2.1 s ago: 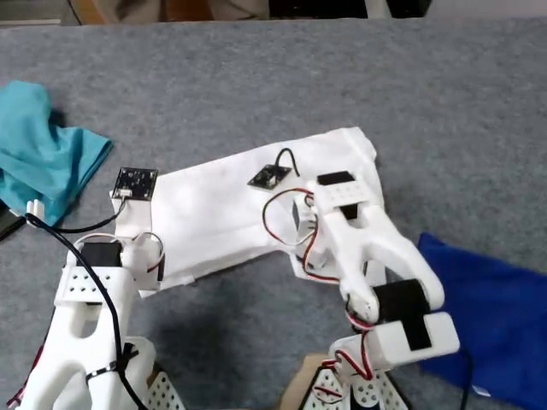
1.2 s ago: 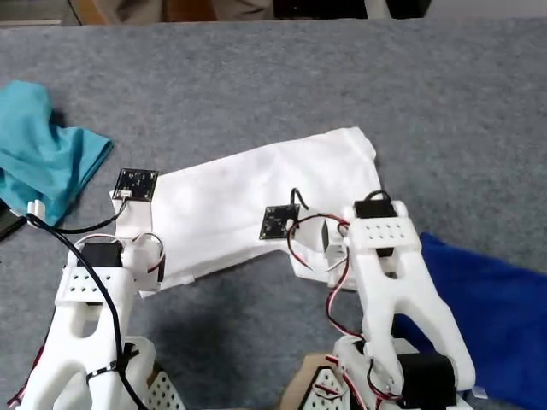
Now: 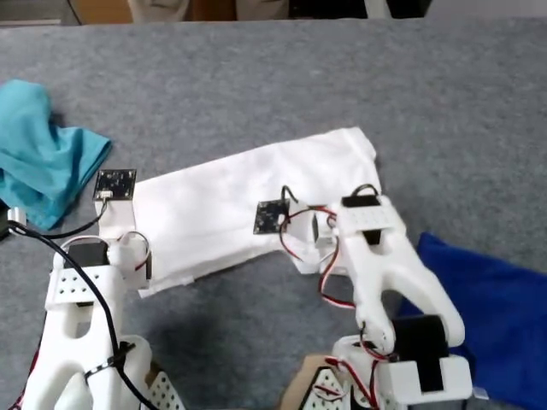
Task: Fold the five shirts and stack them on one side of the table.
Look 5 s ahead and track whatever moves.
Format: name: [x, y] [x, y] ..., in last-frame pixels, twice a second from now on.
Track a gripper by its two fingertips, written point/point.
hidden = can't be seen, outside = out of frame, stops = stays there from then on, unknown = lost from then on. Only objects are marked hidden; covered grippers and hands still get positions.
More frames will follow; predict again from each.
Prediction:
white shirt: [260, 208] [254, 202] [250, 202] [248, 201] stops
right gripper: [319, 260]/[318, 254] [318, 220]/[317, 214] [299, 197]/[298, 191] [295, 182]/[295, 176] [293, 173]/[291, 165] [292, 173]/[289, 161] [291, 173]/[286, 158] [329, 138]/[322, 126] [361, 184]/[355, 169] [354, 202]/[347, 189] [357, 176]/[351, 165]

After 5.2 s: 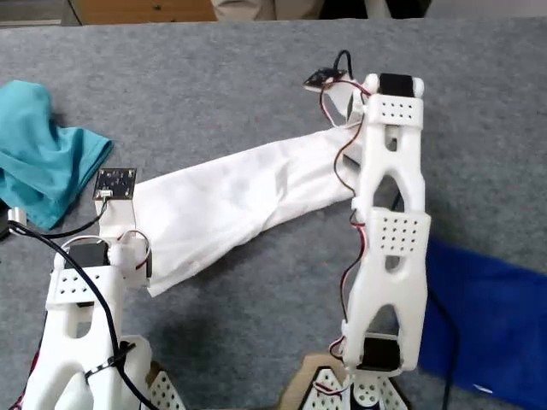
white shirt: [245, 197] [245, 198] [245, 198] [245, 198] [245, 198] [245, 198] [245, 198] [245, 198] [237, 202] [225, 198] [255, 188]
left gripper: [141, 246]/[133, 247] [141, 244]/[133, 245] [140, 242]/[133, 243] [136, 239]/[128, 240] [123, 230]/[105, 235] [136, 224]/[100, 237] [156, 233]/[117, 249] [161, 238]/[127, 256] [144, 241]/[132, 248] [119, 210]/[113, 213] [194, 181]/[187, 181]
right gripper: [358, 166]/[353, 155] [322, 175]/[316, 166] [286, 184]/[280, 176] [284, 175]/[278, 166] [323, 140]/[319, 133] [369, 130]/[377, 128] [370, 134]/[378, 132] [371, 134]/[379, 132] [372, 134]/[379, 132] [370, 136]/[378, 134] [406, 134]/[414, 134]

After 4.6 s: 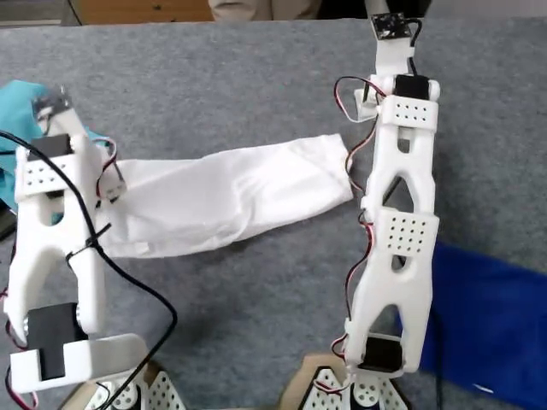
white shirt: [222, 197] [263, 186] [286, 177] [291, 176] [293, 179] [293, 180] [291, 180] [287, 180] stops
left gripper: [114, 202]/[108, 205] [214, 175]/[207, 175] [293, 166]/[287, 164] [329, 167]/[322, 164] [333, 162]/[320, 159] [290, 161]/[278, 160] [243, 160]/[234, 161] [220, 154]/[212, 156] [197, 151]/[190, 154] [174, 149]/[168, 151] [174, 149]/[168, 151]
right gripper: [370, 137]/[378, 135] [415, 133]/[423, 134] [445, 139]/[452, 141] [450, 140]/[457, 143] [450, 140]/[457, 143] [420, 135]/[427, 136] [375, 132]/[382, 131] [315, 144]/[319, 139] [303, 157]/[307, 152] [291, 170]/[295, 165] [318, 171]/[323, 166]

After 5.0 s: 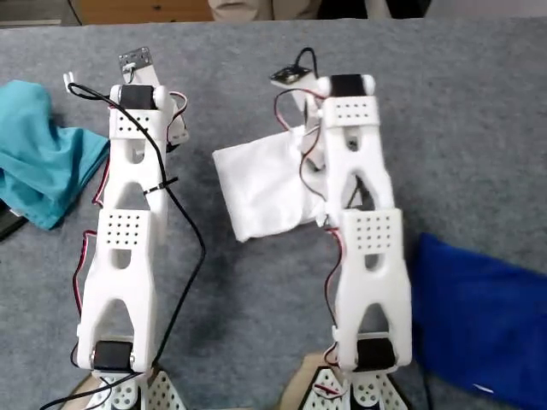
white shirt: [286, 180] [287, 179] [287, 179] [288, 179] [288, 179] [288, 179] [289, 178] [295, 176] stops
left gripper: [174, 149]/[168, 151] [174, 149]/[168, 151] [174, 148]/[168, 150] [184, 148]/[177, 150] [193, 148]/[186, 149] [211, 158]/[204, 160] [220, 171]/[213, 173] [220, 173]/[214, 174] [220, 172]/[213, 173] [220, 169]/[213, 170] [219, 157]/[212, 158]
right gripper: [318, 171]/[323, 166] [362, 189]/[367, 184] [340, 167]/[345, 162] [336, 154]/[341, 149] [332, 141]/[338, 137] [334, 154]/[340, 149] [337, 172]/[343, 167] [347, 157]/[353, 154] [345, 179]/[351, 175] [344, 193]/[350, 189] [356, 183]/[363, 180]

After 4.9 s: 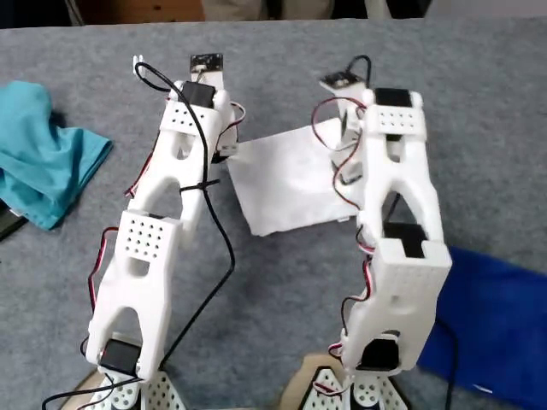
white shirt: [299, 177] [299, 177] [299, 177] [299, 177] [299, 177] [298, 176] [296, 173] [292, 172] [288, 170] stops
left gripper: [221, 160]/[215, 161] [212, 144]/[204, 145] [213, 140]/[201, 140] [210, 134]/[189, 142] [199, 131]/[170, 148] [202, 140]/[174, 157] [203, 140]/[174, 156] [203, 140]/[174, 156] [229, 141]/[195, 159] [247, 155]/[215, 174] [243, 162]/[227, 171]
right gripper: [350, 184]/[356, 181] [381, 175]/[390, 175] [388, 191]/[401, 193] [365, 205]/[386, 211] [334, 191]/[364, 203] [327, 180]/[356, 194] [331, 180]/[348, 191] [339, 186]/[346, 191] stops

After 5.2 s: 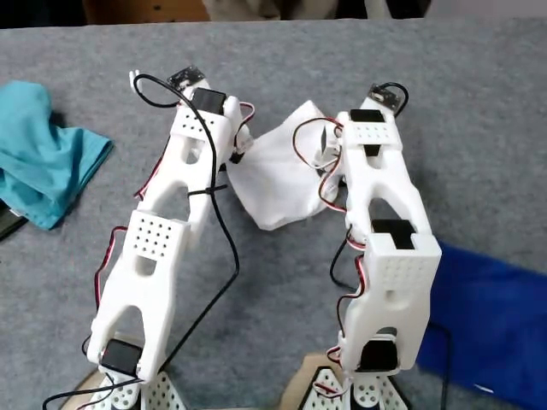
white shirt: [287, 166] [293, 164] [332, 159] [414, 233] [496, 307] [496, 315] [497, 316] [499, 310] [494, 310] [489, 309] [485, 309]
left gripper: [236, 161]/[230, 165] [250, 143]/[244, 147] [286, 135]/[280, 138] [364, 202]/[357, 202] [441, 270]/[434, 267] [444, 276]/[437, 274] [444, 278]/[437, 275] [447, 275]/[438, 272] [447, 269]/[434, 265] [446, 263]/[430, 259] [434, 245]/[415, 241]
right gripper: [339, 184]/[345, 187] [339, 183]/[345, 186] [382, 167]/[388, 170] outside outside outside outside outside outside outside outside

